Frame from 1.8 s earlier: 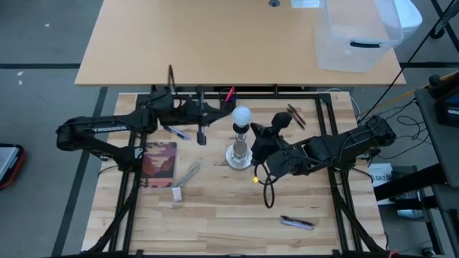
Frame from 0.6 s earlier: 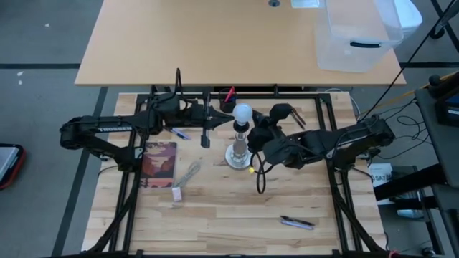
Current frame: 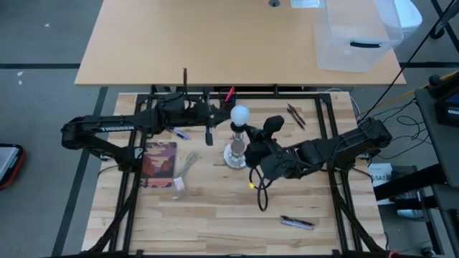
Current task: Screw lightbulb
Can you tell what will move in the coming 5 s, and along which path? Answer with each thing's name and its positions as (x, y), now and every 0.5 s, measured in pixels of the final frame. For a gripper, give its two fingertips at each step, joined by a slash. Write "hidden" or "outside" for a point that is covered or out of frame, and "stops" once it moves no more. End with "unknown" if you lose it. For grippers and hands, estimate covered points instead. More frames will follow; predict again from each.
robot's left gripper: (233, 113)/(233, 113) (231, 113)/(231, 113) (227, 119)/(227, 119) (223, 122)/(223, 122) (228, 123)/(228, 123) (228, 114)/(228, 114) (230, 108)/(230, 108) (224, 107)/(224, 107) (220, 125)/(220, 125) (228, 124)/(228, 124) (227, 119)/(227, 119)
robot's right gripper: (246, 125)/(246, 125) (250, 121)/(250, 121) (251, 107)/(251, 107) (249, 106)/(249, 106) (246, 106)/(246, 106) (247, 110)/(247, 110) (245, 114)/(245, 114) (246, 125)/(246, 125) (248, 113)/(248, 113) (245, 105)/(245, 105) (243, 109)/(243, 109)

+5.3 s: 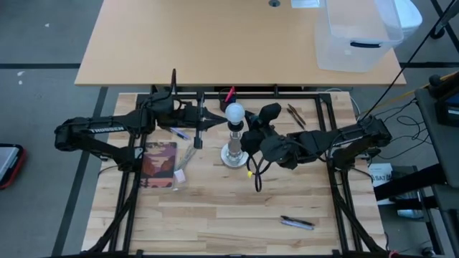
bundled clear cord with white tag: (185, 164) (185, 163) (185, 163) (185, 163) (185, 163) (185, 163) (185, 160) (185, 160) (185, 160) (185, 160) (187, 154)
robot's left gripper: (227, 118)/(227, 118) (227, 110)/(227, 110) (224, 109)/(224, 109) (225, 123)/(225, 123) (227, 118)/(227, 118) (227, 113)/(227, 113) (228, 110)/(228, 110) (222, 114)/(222, 114) (221, 122)/(221, 122) (225, 117)/(225, 117) (225, 114)/(225, 114)
robot's right gripper: (244, 113)/(244, 113) (244, 121)/(244, 121) (246, 121)/(246, 121) (247, 107)/(247, 107) (243, 107)/(243, 107) (243, 114)/(243, 114) (241, 128)/(241, 128) (241, 122)/(241, 122) (243, 104)/(243, 104) (240, 104)/(240, 104) (242, 109)/(242, 109)

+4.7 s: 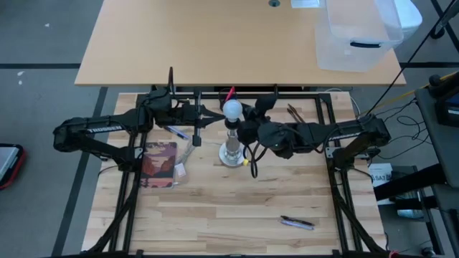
bundled clear cord with white tag: (185, 160) (189, 150) (193, 139) (196, 130) stops
robot's left gripper: (225, 115)/(225, 115) (224, 112)/(224, 112) (226, 107)/(226, 107) (218, 108)/(218, 108) (215, 112)/(215, 112) (216, 119)/(216, 119) (216, 120)/(216, 120) (210, 116)/(210, 116) (206, 116)/(206, 116) (220, 118)/(220, 118) (224, 113)/(224, 113)
robot's right gripper: (241, 105)/(241, 105) (242, 111)/(242, 111) (240, 120)/(240, 120) (240, 122)/(240, 122) (234, 130)/(238, 122) (228, 118)/(242, 99) (223, 107)/(235, 89) (220, 121)/(229, 98) (241, 112)/(242, 111) (247, 102)/(247, 102) (240, 96)/(240, 96)

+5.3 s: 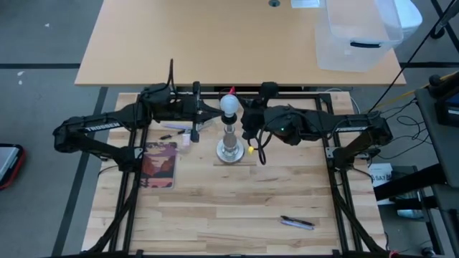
robot's left gripper: (223, 112)/(223, 112) (223, 111)/(223, 111) (223, 114)/(223, 114) (223, 114)/(223, 114) (222, 112)/(222, 112) (222, 106)/(222, 106) (217, 112)/(217, 112) (221, 113)/(221, 113) (221, 109)/(221, 109) (220, 103)/(220, 103) (223, 104)/(223, 104)
robot's right gripper: (240, 99)/(240, 99) (240, 107)/(240, 107) (242, 96)/(242, 96) (236, 99)/(236, 99) (238, 106)/(238, 106) (238, 114)/(238, 114) (242, 106)/(242, 106) (238, 98)/(238, 98) (238, 101)/(238, 101) (237, 110)/(237, 110) (234, 124)/(234, 124)

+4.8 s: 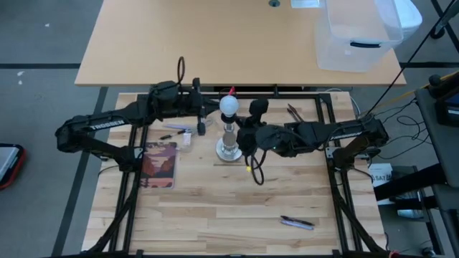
white light bulb: (229, 106) (229, 105) (228, 104) (229, 102) (227, 99) stops
bundled clear cord with white tag: (196, 129) (196, 129) (196, 129) (197, 128) (202, 124) stops
robot's left gripper: (224, 105)/(224, 105) (215, 105)/(215, 105) (221, 110)/(221, 110) (220, 103)/(220, 103) (217, 98)/(217, 98) (217, 111)/(217, 111) (219, 105)/(219, 105) (218, 103)/(218, 103) (217, 99)/(217, 99) (214, 103)/(214, 103) (215, 105)/(215, 105)
robot's right gripper: (235, 117)/(235, 117) (240, 108)/(240, 108) (239, 99)/(239, 99) (238, 104)/(238, 104) (236, 116)/(236, 116) (241, 97)/(241, 97) (237, 89)/(237, 89) (235, 98)/(235, 98) (231, 113)/(231, 113) (237, 108)/(237, 108) (235, 92)/(235, 92)

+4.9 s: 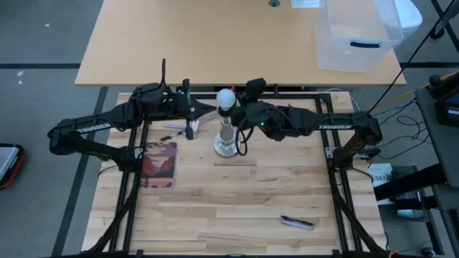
robot's left gripper: (215, 108)/(215, 108) (218, 103)/(218, 103) (218, 100)/(218, 100) (217, 94)/(217, 94) (211, 98)/(211, 98) (218, 108)/(218, 108) (218, 108)/(218, 108) (215, 103)/(215, 103) (209, 102)/(209, 102) (214, 108)/(214, 108) (213, 101)/(213, 101)
robot's right gripper: (237, 92)/(237, 92) (233, 92)/(233, 92) (233, 99)/(233, 99) (230, 109)/(230, 109) (236, 99)/(236, 99) (232, 92)/(232, 92) (232, 100)/(232, 100) (230, 109)/(230, 109) (233, 104)/(233, 104) (233, 90)/(233, 90) (231, 94)/(231, 94)

